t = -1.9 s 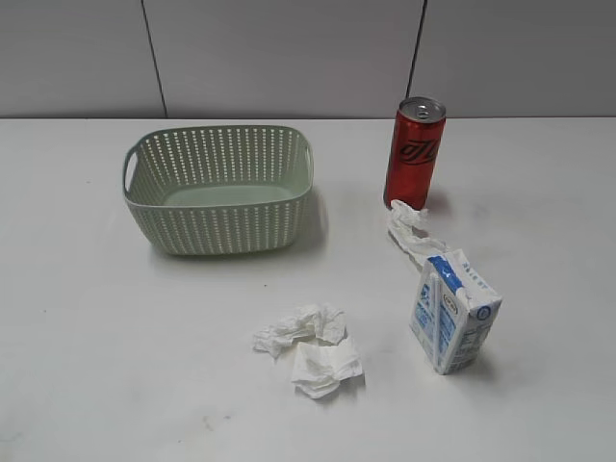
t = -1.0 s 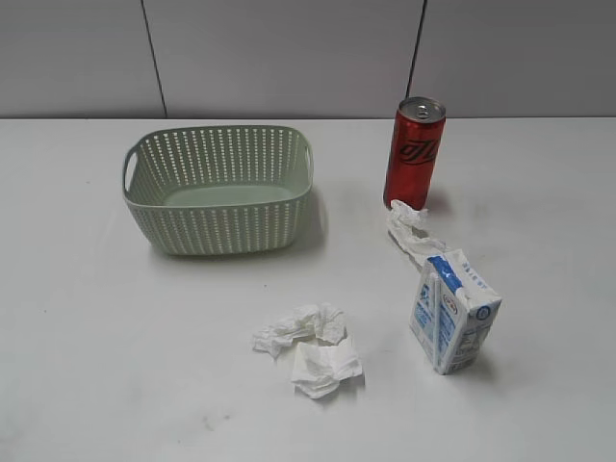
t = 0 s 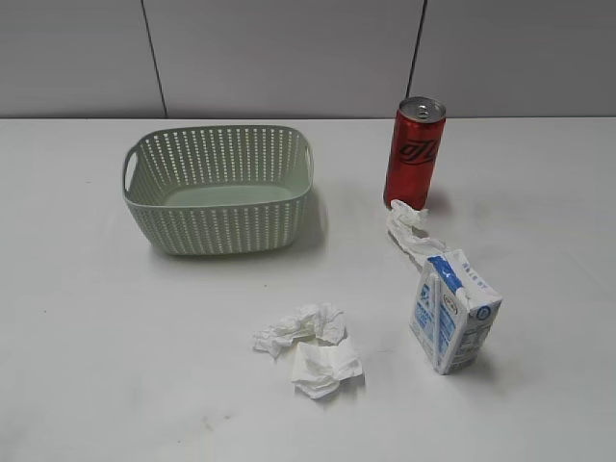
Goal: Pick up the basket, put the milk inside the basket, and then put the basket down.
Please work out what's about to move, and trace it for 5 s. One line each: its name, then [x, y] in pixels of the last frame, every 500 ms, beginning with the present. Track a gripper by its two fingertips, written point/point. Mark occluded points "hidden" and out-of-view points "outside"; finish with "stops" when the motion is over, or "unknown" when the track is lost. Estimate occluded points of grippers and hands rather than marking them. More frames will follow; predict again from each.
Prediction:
green plastic basket: [219, 190] [219, 190] [219, 190] [219, 190] [219, 190] [219, 190] [221, 180] [223, 166] [213, 153] [215, 208] [211, 229]
robot's left gripper: outside outside outside outside/[1, 81] [74, 128]/[127, 132] [125, 201]/[171, 204] [150, 199]/[173, 198] [161, 199]/[161, 199] [134, 151]/[134, 151] [98, 226]/[98, 226] [146, 267]/[146, 267]

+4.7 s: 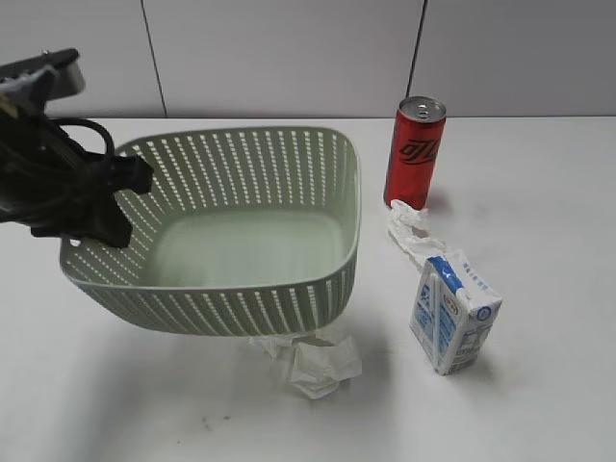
green plastic basket: [218, 232] [207, 228] [196, 223] [196, 226] [195, 227] [195, 225] [195, 224] [192, 224] [189, 224] [187, 230] [184, 237]
blue and white milk carton: [454, 312] [454, 312] [454, 312] [454, 312] [458, 311] [464, 308] [436, 132] [277, 140] [258, 192] [251, 213] [237, 230]
robot's left gripper: [127, 242]/[127, 242] [143, 249]/[143, 249] [113, 228]/[113, 228] [112, 230]/[112, 230] [111, 231]/[111, 231] [112, 230]/[112, 230] [113, 226]/[113, 226] [109, 225]/[109, 225] [106, 222]/[106, 222] [107, 219]/[107, 219] [103, 225]/[103, 225]
robot's right gripper: outside outside [477, 250]/[534, 236] [425, 298]/[478, 283] [420, 323]/[466, 309] [437, 322]/[466, 314] [426, 140]/[456, 133] [227, 111]/[260, 96] [234, 227]/[257, 207] [216, 229]/[241, 209] [172, 218]/[231, 179]

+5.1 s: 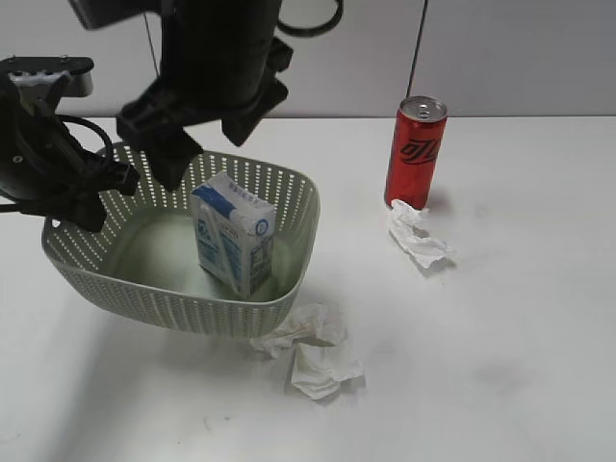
green plastic basket: [184, 239] [185, 233] [186, 228] [187, 223] [181, 203] [211, 171] [230, 191] [233, 193] stops
blue and white milk carton: [234, 234] [235, 225] [236, 216] [237, 207] [227, 187] [250, 157] [265, 178] stops
robot's left gripper: [102, 227]/[102, 227] [113, 232]/[113, 232] [120, 234]/[120, 234] [108, 229]/[108, 229] [99, 211]/[99, 211] [138, 173]/[138, 173] [162, 196]/[162, 196] [141, 197]/[190, 186] [7, 140]/[66, 140] outside outside
robot's right gripper: [164, 186]/[227, 149] [324, 67]/[388, 53] [600, 123]/outside outside outside outside stops

